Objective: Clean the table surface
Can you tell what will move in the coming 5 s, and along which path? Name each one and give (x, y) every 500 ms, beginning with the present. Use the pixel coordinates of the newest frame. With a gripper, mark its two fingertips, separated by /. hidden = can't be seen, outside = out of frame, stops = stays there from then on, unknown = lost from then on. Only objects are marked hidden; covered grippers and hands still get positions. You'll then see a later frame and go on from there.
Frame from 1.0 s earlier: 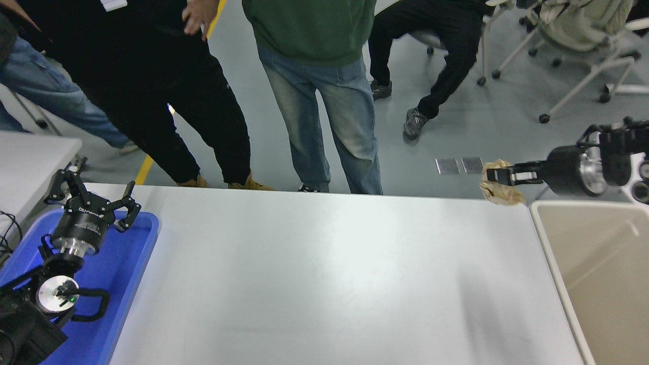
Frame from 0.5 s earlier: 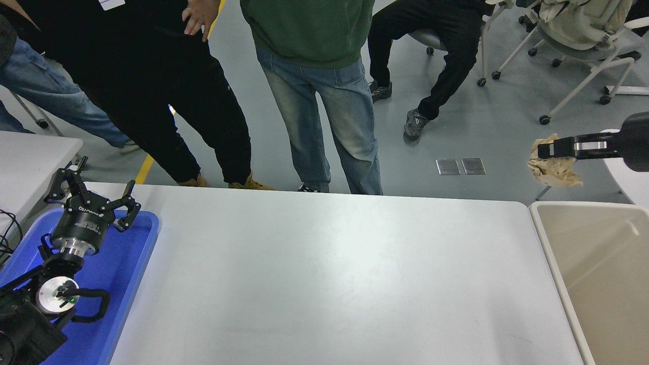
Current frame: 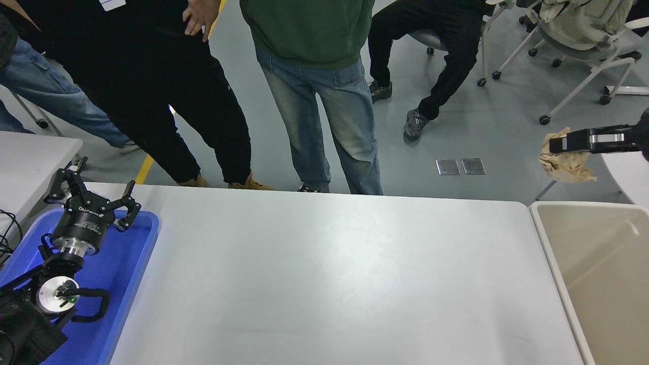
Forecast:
crumpled brown paper: (565, 158) (601, 150) (640, 145) hidden (643, 255) (634, 269) hidden hidden hidden hidden hidden
robot's right gripper: (549, 145)/(549, 145) (575, 129)/(575, 129) outside outside outside (621, 241)/outside (628, 233)/outside (636, 224)/outside (628, 196)/(631, 234) (589, 161)/(567, 197) (534, 159)/(500, 189)

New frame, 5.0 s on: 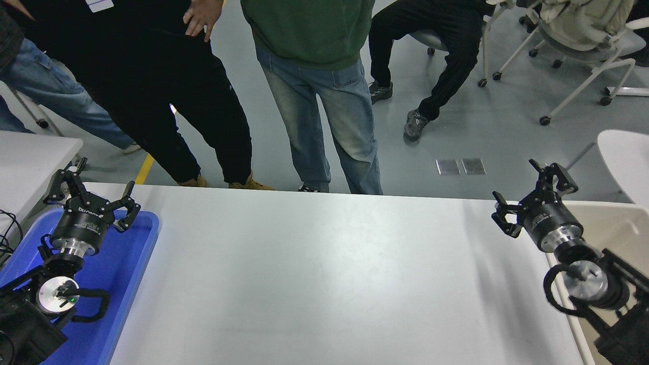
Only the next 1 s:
robot's right gripper: (535, 159)/(501, 189) (501, 171)/(465, 196) (493, 174)/(461, 201)

